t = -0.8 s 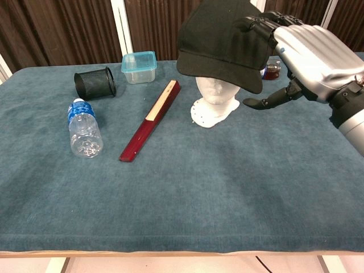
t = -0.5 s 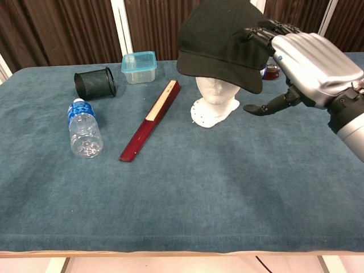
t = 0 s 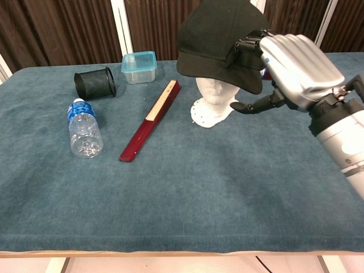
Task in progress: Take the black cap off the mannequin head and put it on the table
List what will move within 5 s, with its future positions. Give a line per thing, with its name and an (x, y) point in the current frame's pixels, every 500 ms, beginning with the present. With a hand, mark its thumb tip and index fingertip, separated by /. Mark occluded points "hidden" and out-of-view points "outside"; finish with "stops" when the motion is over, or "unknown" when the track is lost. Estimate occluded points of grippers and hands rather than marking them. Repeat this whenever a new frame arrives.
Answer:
black baseball cap: (225, 42) (225, 42) (225, 40) (225, 33) (225, 23) (232, 12) (260, 2) (325, 17) (327, 61) (324, 97) (329, 127)
five-fingered robot hand: (230, 105)/(226, 64) (225, 91)/(225, 64) (224, 78)/(226, 63) (229, 62)/(231, 54) (229, 39)/(232, 26) (233, 12)/(237, 5) outside outside (336, 74)/(328, 61) (328, 125)/(309, 84) (343, 181)/(313, 112)

